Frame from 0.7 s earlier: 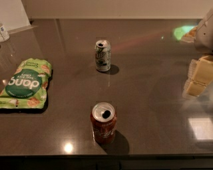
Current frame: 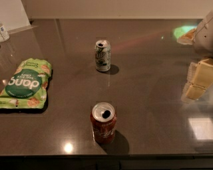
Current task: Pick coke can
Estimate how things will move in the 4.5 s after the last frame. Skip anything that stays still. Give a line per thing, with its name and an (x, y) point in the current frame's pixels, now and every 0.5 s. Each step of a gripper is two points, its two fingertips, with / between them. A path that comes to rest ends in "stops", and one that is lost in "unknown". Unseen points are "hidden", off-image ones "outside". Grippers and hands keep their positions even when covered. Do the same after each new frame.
red coke can: (104, 123) (104, 123) (104, 123) (104, 123) (104, 123) (104, 123) (105, 123) (106, 116) (110, 97) (112, 76)
robot gripper: (177, 41)/(183, 101) (156, 50)/(166, 115) (134, 60)/(148, 129) (116, 71)/(132, 141) (104, 82)/(124, 153) (94, 96)/(115, 157) (92, 104)/(107, 147) (95, 102)/(103, 130) (98, 82)/(105, 110) (103, 59)/(106, 89)

